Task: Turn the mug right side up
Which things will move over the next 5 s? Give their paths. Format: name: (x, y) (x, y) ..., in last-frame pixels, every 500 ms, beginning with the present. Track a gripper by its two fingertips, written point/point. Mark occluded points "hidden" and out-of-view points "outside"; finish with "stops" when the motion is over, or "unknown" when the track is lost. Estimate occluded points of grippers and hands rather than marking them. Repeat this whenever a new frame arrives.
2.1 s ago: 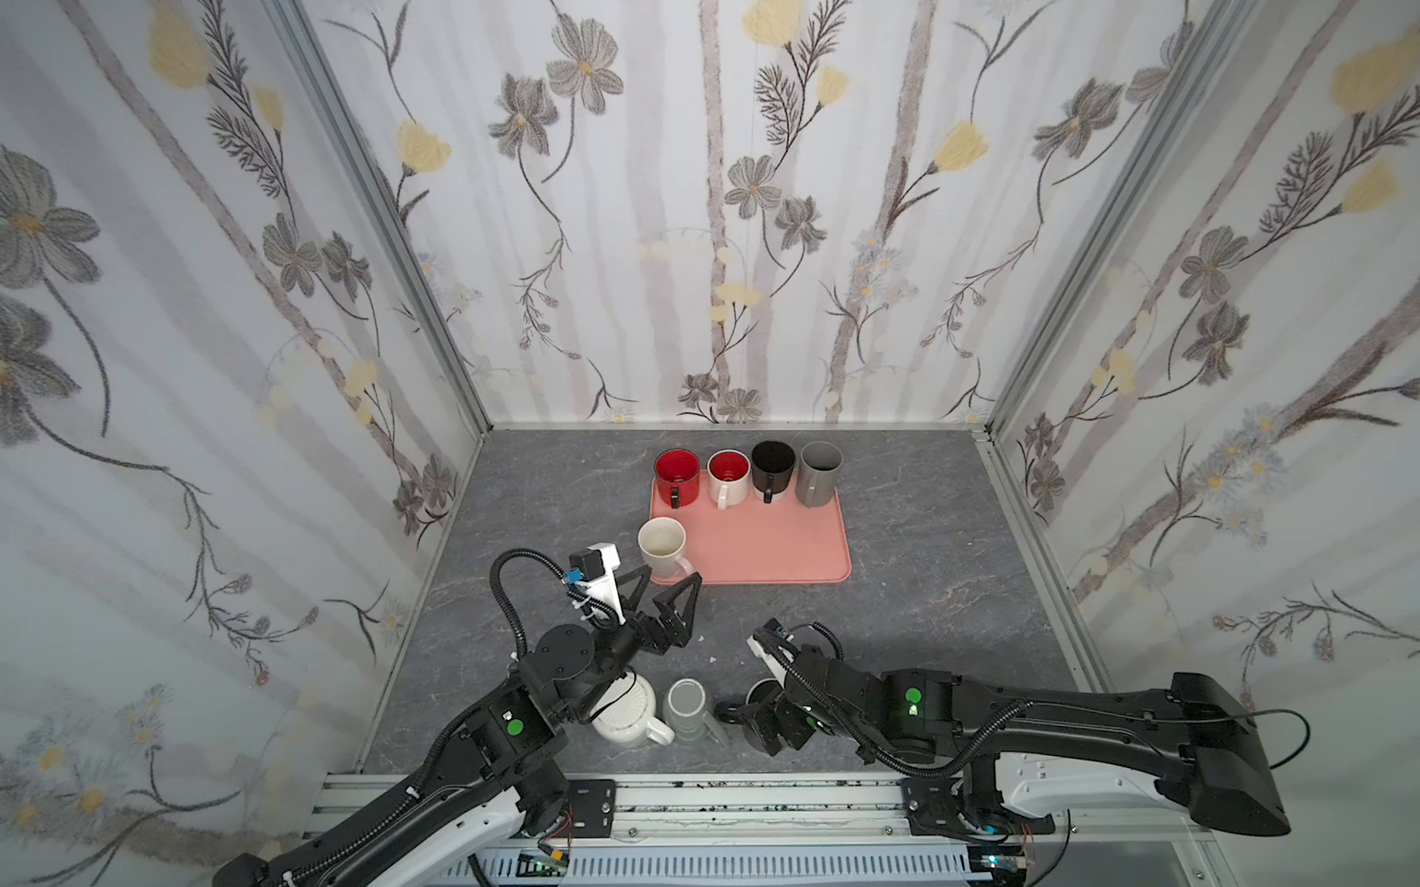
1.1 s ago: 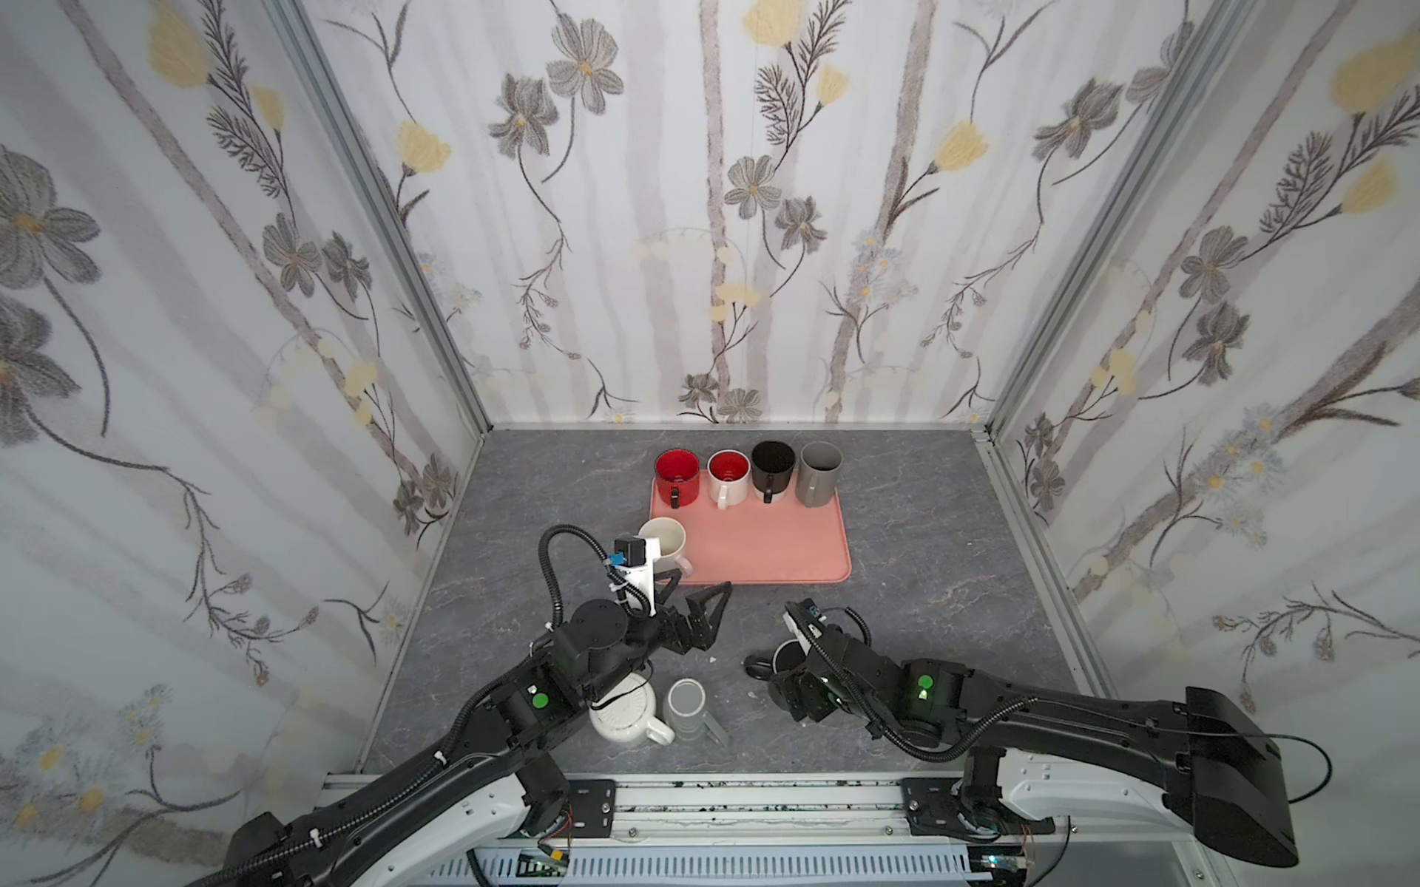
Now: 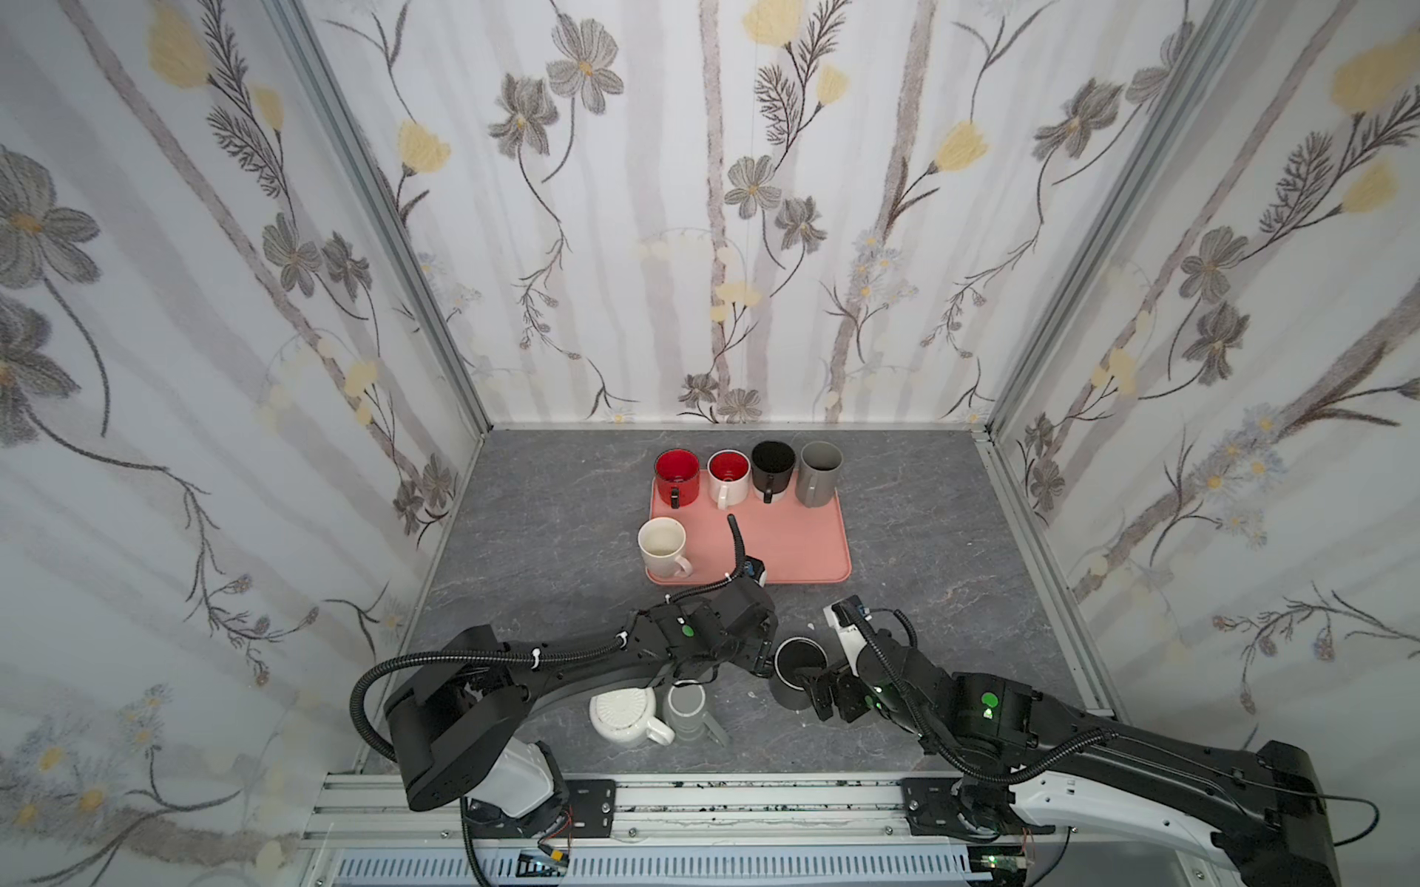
black mug: (796, 674) (805, 681) (810, 683) (813, 679) (813, 674) (810, 667) (801, 650) (768, 594) (725, 541) (744, 545) (752, 548)
left gripper: (759, 634)/(766, 667) (776, 664)/(773, 695) (787, 677)/(782, 708) (800, 686)/(798, 710) (804, 693)/(805, 706) (798, 687)/(802, 696) (785, 669)/(790, 677) (748, 619)/(757, 625) (712, 574)/(721, 579) (725, 581)/(732, 586) (730, 585)/(737, 590)
right gripper: (805, 681)/(834, 654) (827, 673)/(845, 651) (830, 670)/(848, 649) (832, 669)/(848, 646) (832, 666)/(846, 644) (827, 652)/(848, 640) (818, 630)/(853, 629) (803, 608)/(859, 592) (772, 619)/(799, 590) (757, 612)/(775, 585) (748, 605)/(760, 584)

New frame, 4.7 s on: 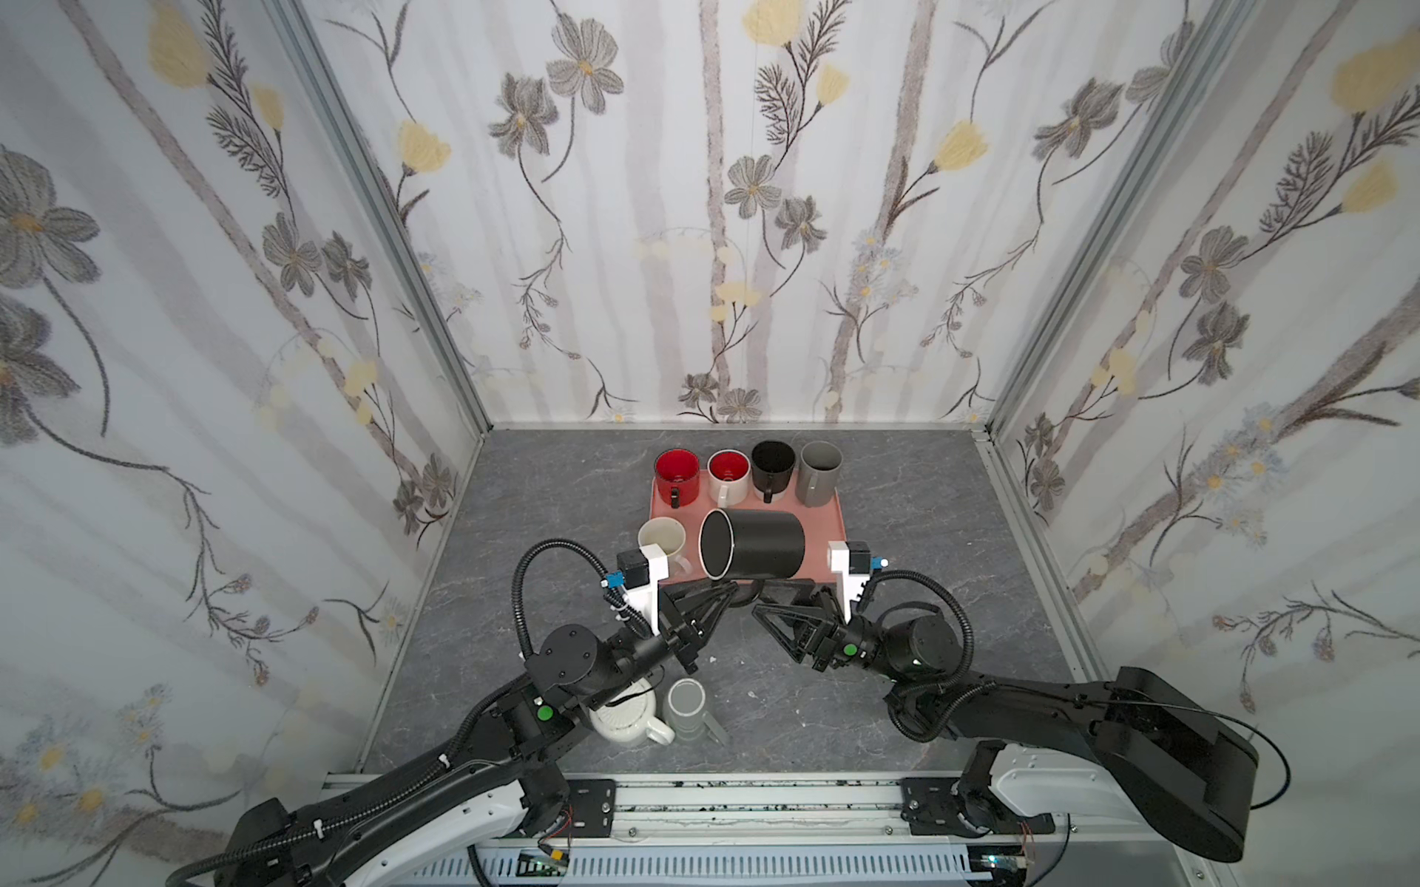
black mug: (752, 548) (752, 548) (752, 546) (765, 536) (756, 536) (734, 544) stops
left gripper: (730, 585)/(737, 590) (730, 585)/(737, 590) (730, 581)/(739, 588) (697, 560)/(726, 583) (666, 548)/(710, 581) (650, 553)/(695, 581) (639, 558)/(683, 583) (633, 560)/(679, 584) stops
right gripper: (752, 610)/(766, 583) (745, 601)/(755, 585) (743, 594)/(750, 588) (758, 582)/(765, 575) (763, 577)/(771, 569) (745, 575)/(754, 568) stops

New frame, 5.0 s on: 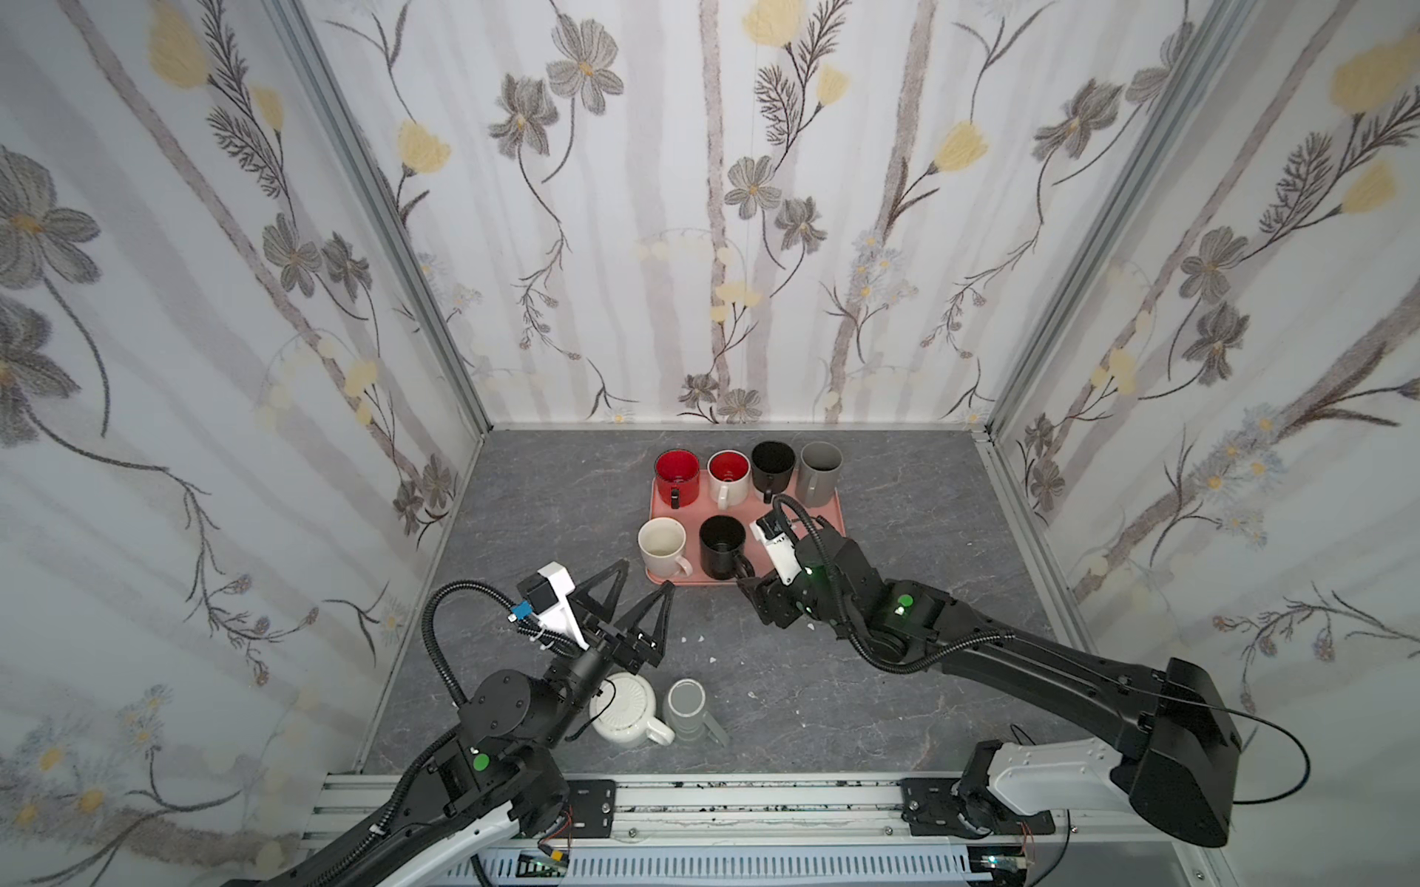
light gray mug: (690, 710) (690, 710) (690, 710) (690, 710) (691, 708) (697, 701) (728, 674) (752, 619) (762, 537) (768, 488) (757, 499)
left gripper: (626, 563)/(672, 585) (628, 565)/(674, 585) (626, 566)/(673, 585) (625, 567)/(671, 585) (624, 568)/(671, 585) (627, 568)/(674, 585) (640, 571)/(686, 590) (659, 577)/(701, 601) (689, 575)/(727, 603) (717, 563)/(734, 588) (721, 552)/(737, 572)
right gripper: (737, 577)/(763, 561) (710, 707)/(743, 690) (709, 719)/(735, 702) (708, 731)/(726, 714) (709, 735)/(720, 722) (717, 727)/(724, 717) (748, 700)/(755, 691) (774, 641)/(781, 634) (776, 566)/(785, 560) (772, 523)/(781, 519) (761, 534)/(770, 530)

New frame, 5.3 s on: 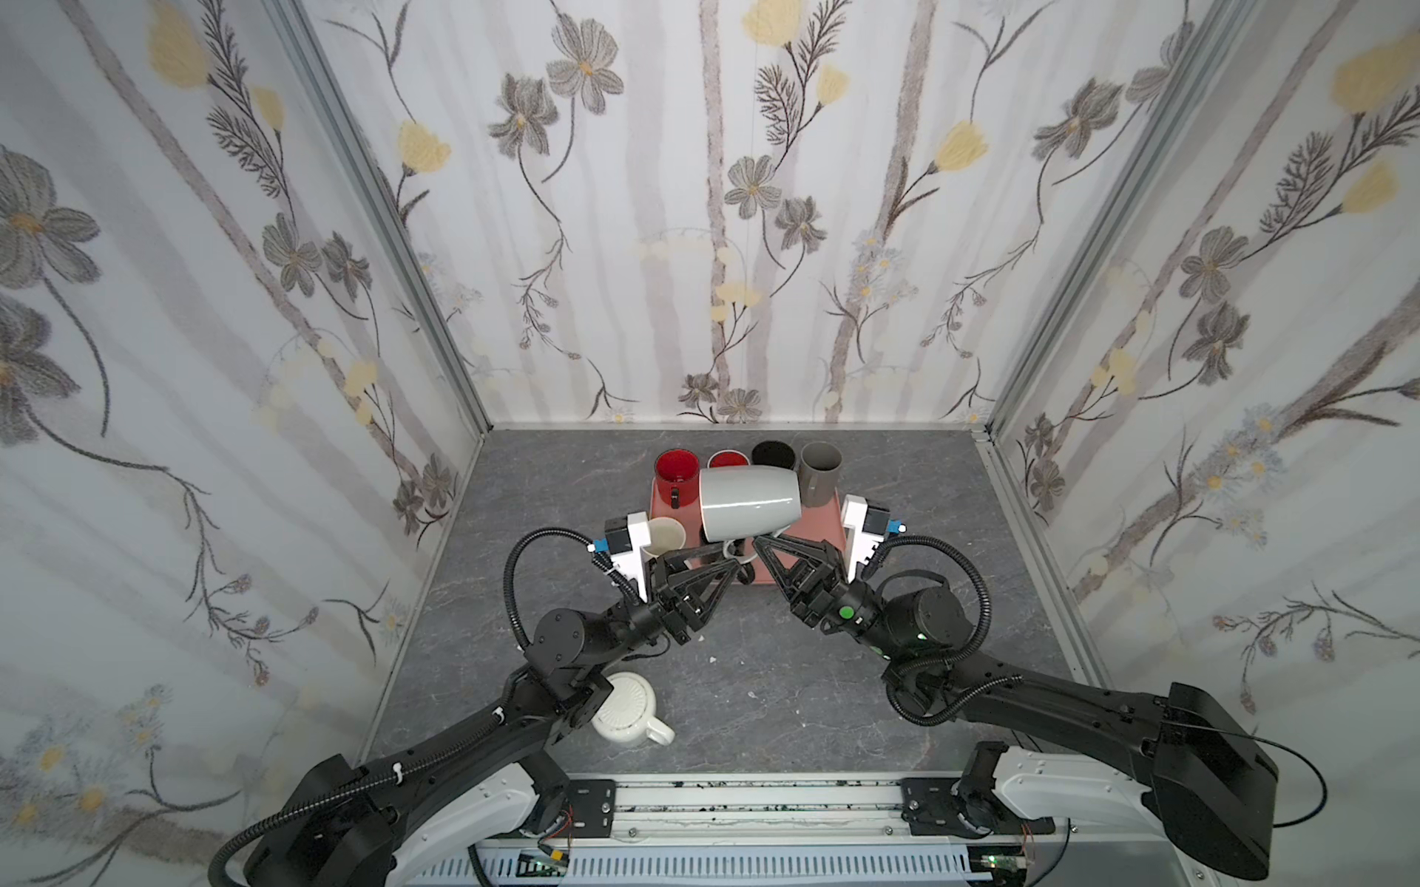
light gray mug: (750, 506) (743, 510) (743, 508) (774, 501) (793, 526) (799, 541) (784, 547) stops
left gripper: (723, 546)/(739, 563) (732, 550)/(739, 557) (737, 546)/(743, 552) (757, 539)/(766, 546) (782, 557)/(789, 563) (791, 567)/(800, 573) (772, 572)/(783, 577) (766, 570)/(783, 579) (750, 559)/(782, 573) (725, 552)/(758, 563) (664, 570)/(697, 564)
right gripper: (754, 541)/(763, 537) (748, 548)/(757, 541) (748, 548)/(759, 537) (810, 546)/(825, 532) (861, 564)/(886, 564) (881, 575)/(907, 575) (889, 577)/(914, 577) (894, 577)/(919, 579) (865, 587)/(894, 584) (798, 628)/(832, 612) (689, 739)/(715, 704)

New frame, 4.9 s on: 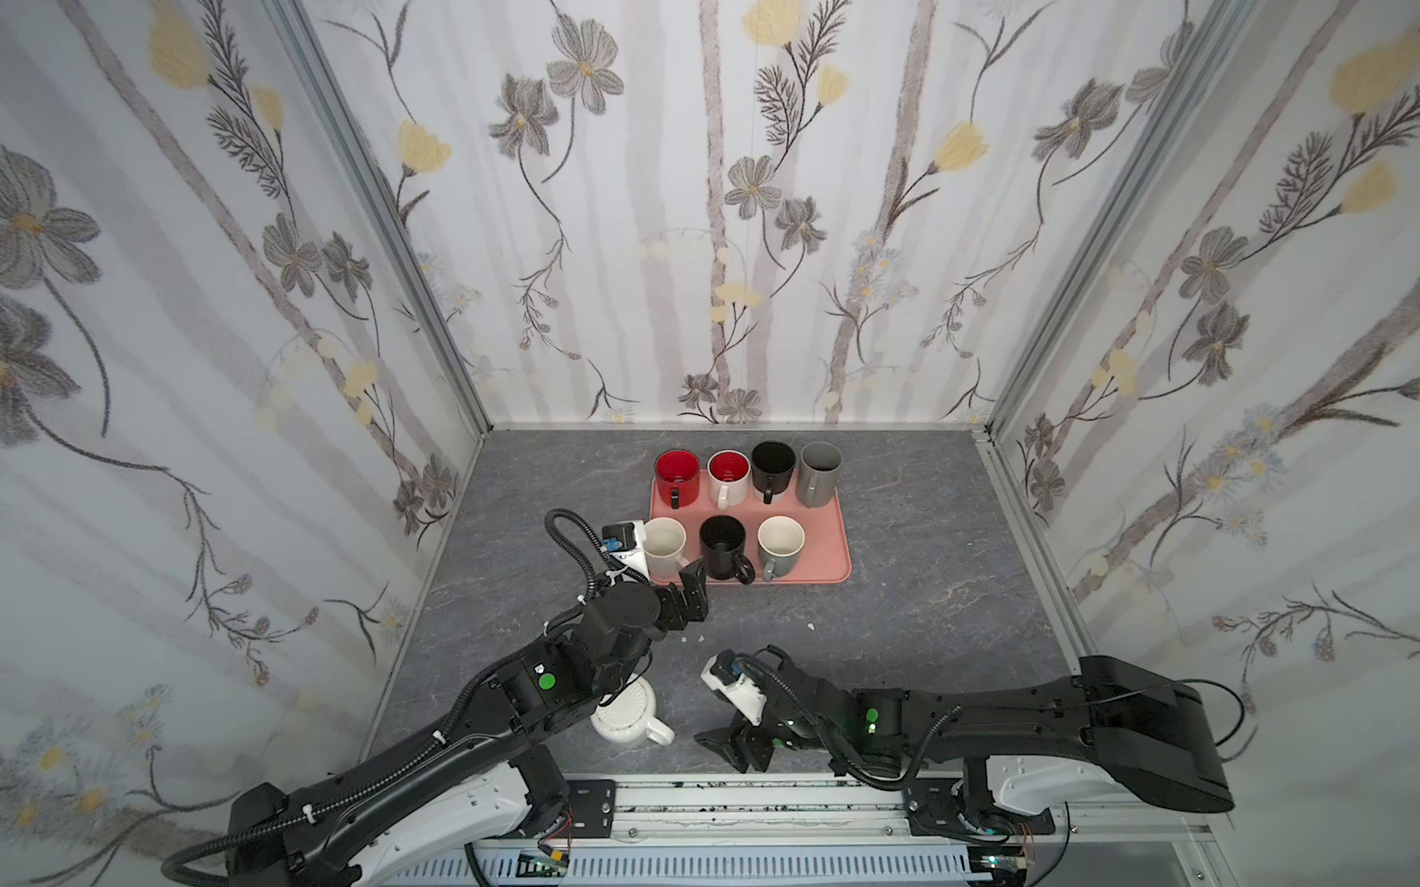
large white mug: (626, 710) (626, 710) (624, 708) (627, 704) (674, 669) (735, 588) (758, 508) (748, 499) (732, 507) (738, 509) (759, 508)
left gripper: (668, 568)/(701, 563) (651, 577)/(679, 565) (644, 579)/(671, 565) (643, 579)/(670, 567) (643, 586)/(672, 571) (658, 581)/(701, 586) (695, 573)/(727, 592) (709, 566)/(732, 583) (716, 559)/(732, 572) (731, 555)/(743, 565) (751, 552)/(761, 560)
right gripper: (697, 738)/(723, 703) (656, 742)/(683, 710) (648, 734)/(662, 719) (653, 728)/(663, 719) (699, 695)/(706, 687) (751, 620)/(757, 615) (773, 550)/(782, 546) (764, 544)/(773, 539) (749, 553)/(758, 547) (755, 558)/(766, 549) (776, 561)/(789, 547)

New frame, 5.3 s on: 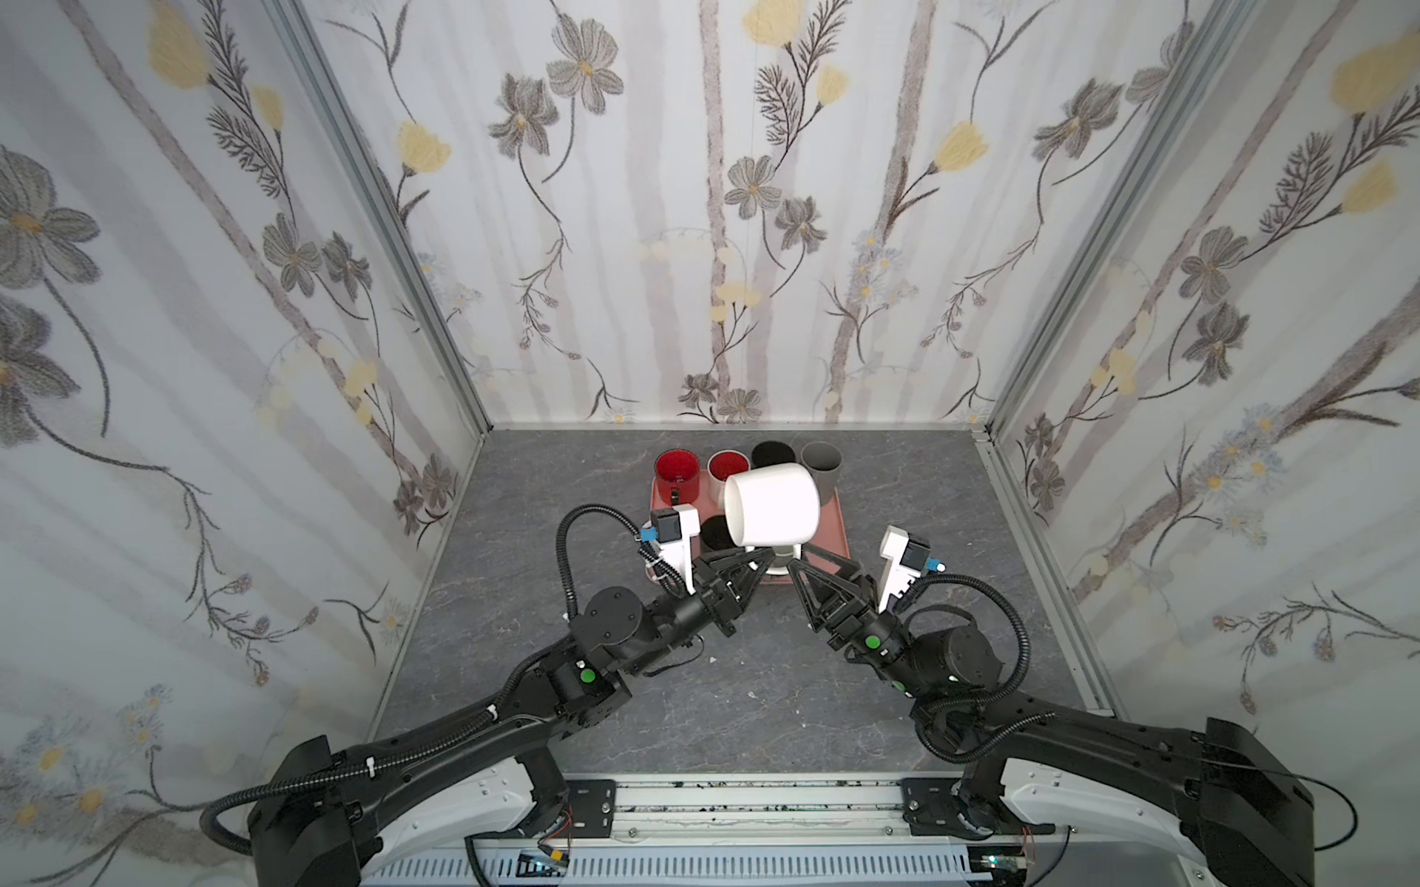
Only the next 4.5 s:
large white mug: (772, 508) (821, 521) (854, 530) (839, 548) stops
left gripper: (763, 550)/(772, 557) (810, 554)/(816, 563) (845, 561)/(854, 568) (828, 574)/(837, 579) (826, 571)/(844, 577) (825, 567)/(851, 576) (823, 563)/(859, 574) (728, 536)/(755, 534) (633, 508)/(652, 493) (576, 517)/(596, 505)
right gripper: (788, 563)/(803, 546) (887, 559)/(912, 561) (916, 574)/(941, 577) (936, 579)/(963, 583) (937, 580)/(966, 585) (938, 580)/(969, 586) (938, 581)/(972, 588) (917, 575)/(940, 578) (896, 570)/(909, 569) (890, 565)/(898, 563)

